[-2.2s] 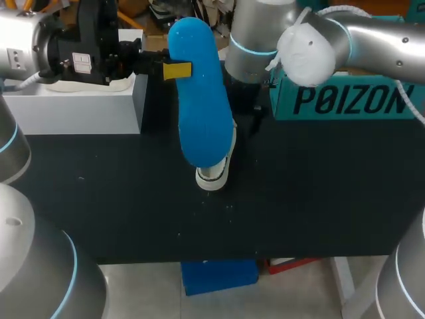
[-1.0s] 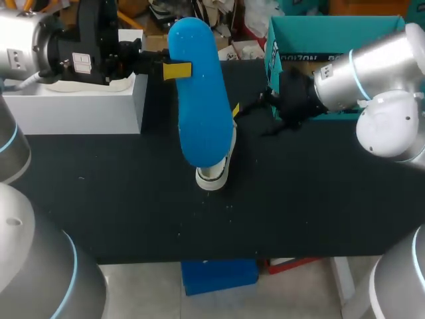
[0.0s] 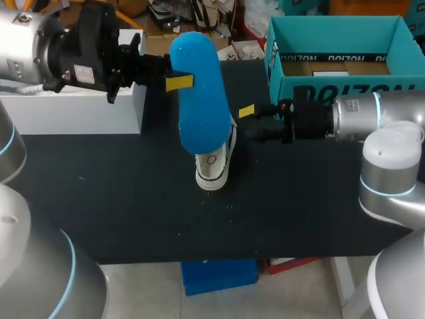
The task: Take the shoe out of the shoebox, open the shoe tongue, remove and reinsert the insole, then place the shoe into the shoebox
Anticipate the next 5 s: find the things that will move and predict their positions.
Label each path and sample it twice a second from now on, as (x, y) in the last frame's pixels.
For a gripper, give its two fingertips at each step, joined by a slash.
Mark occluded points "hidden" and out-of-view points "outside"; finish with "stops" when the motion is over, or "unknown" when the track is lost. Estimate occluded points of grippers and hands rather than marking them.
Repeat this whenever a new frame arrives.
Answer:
white and blue insole: (201, 94) (192, 111) (191, 150) (187, 177) (187, 184) (184, 183) (184, 176) (194, 155) (204, 137) (205, 135) (207, 134)
robot's left gripper: (193, 79)/(192, 81) (187, 104)/(186, 108) (197, 152)/(196, 156) (171, 200)/(170, 203) (177, 198)/(177, 201) (170, 208)/(170, 210) (174, 198)/(174, 200) (184, 176)/(184, 178) (198, 155)/(198, 156) stops

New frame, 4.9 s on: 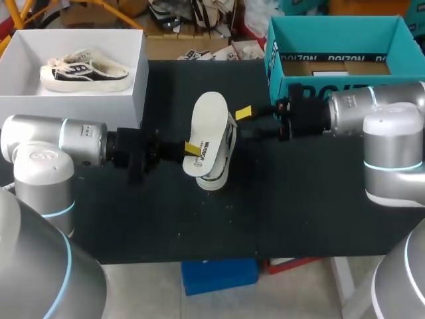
robot's left gripper: (200, 154)/(199, 155) (200, 154)/(199, 155) (199, 154)/(199, 155) (199, 154)/(199, 155) (197, 148)/(188, 166) (198, 136)/(172, 155) (207, 140)/(172, 150) (219, 145)/(184, 152) (223, 145)/(187, 149) (221, 144)/(184, 147) (221, 129)/(186, 132)
robot's right gripper: (235, 117)/(239, 134) (214, 122)/(218, 141) (209, 125)/(213, 140) (207, 128)/(208, 129) stops

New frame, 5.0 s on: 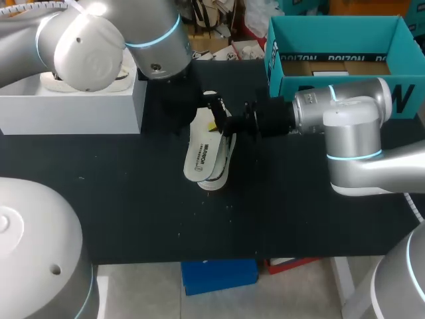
robot's left gripper: (221, 131)/(186, 134) (230, 104)/(195, 107) (236, 87)/(203, 90) (236, 82)/(204, 86) (233, 92)/(199, 95) (233, 108)/(198, 110) (231, 122)/(195, 123) (224, 138)/(186, 139) (218, 135)/(181, 142) (199, 130)/(171, 145) (190, 132)/(170, 152)

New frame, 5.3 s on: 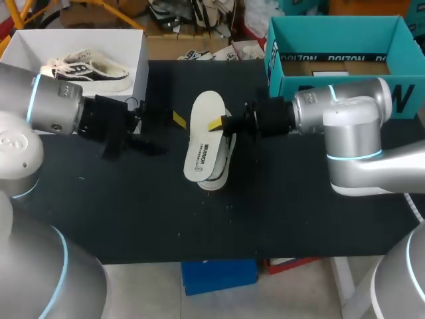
white and blue insole: (205, 136) (205, 136) (205, 136) (205, 136) (205, 136) (206, 138) (200, 146) (186, 162) (173, 184) (172, 192) (178, 190)
robot's left gripper: (185, 127)/(171, 149) (181, 122)/(176, 144) (188, 121)/(188, 140) (197, 126)/(197, 135) (204, 126)/(204, 133) (206, 128)/(206, 130) (202, 132)/(202, 134) (188, 154)/(187, 156) (177, 174)/(176, 176) (177, 184)/(176, 186) (182, 181)/(181, 183)
robot's right gripper: (207, 128)/(208, 129) (207, 128)/(208, 129) (207, 128)/(208, 129) (207, 128)/(208, 129) (207, 128)/(208, 129) (208, 128)/(208, 130) (213, 126)/(220, 139) (232, 136)/(248, 155) (246, 144)/(264, 163) (254, 149)/(274, 169) (255, 149)/(274, 169)

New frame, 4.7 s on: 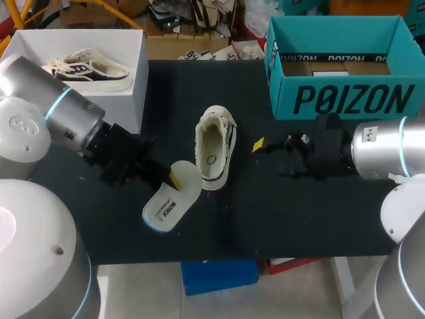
white and blue insole: (173, 196) (182, 184) (192, 176) (199, 170) (206, 164) (209, 161) (210, 159) (208, 161) (208, 161) (209, 155) (210, 152)
robot's left gripper: (179, 188)/(178, 189) (187, 174)/(185, 176) (197, 168)/(195, 170) (203, 165)/(202, 167) (208, 159)/(207, 160) (211, 156)/(210, 157) (212, 152)/(211, 154) (218, 148)/(202, 167) (210, 161)/(201, 171) (206, 162)/(204, 164) (207, 158)/(205, 159)

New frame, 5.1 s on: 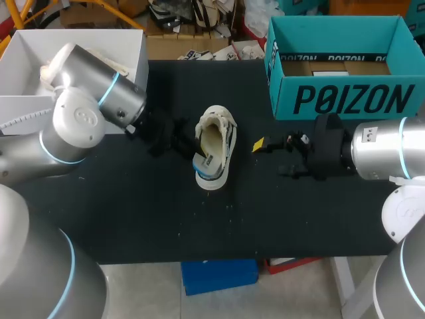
robot's left gripper: (207, 157)/(205, 158) (210, 152)/(209, 154) (214, 151)/(211, 154) (222, 141)/(203, 161) (212, 155)/(205, 162) (210, 158)/(209, 160) (211, 155)/(210, 157) (214, 156)/(212, 157) (224, 142)/(206, 157) (214, 153)/(202, 159) (207, 163)/(207, 163)

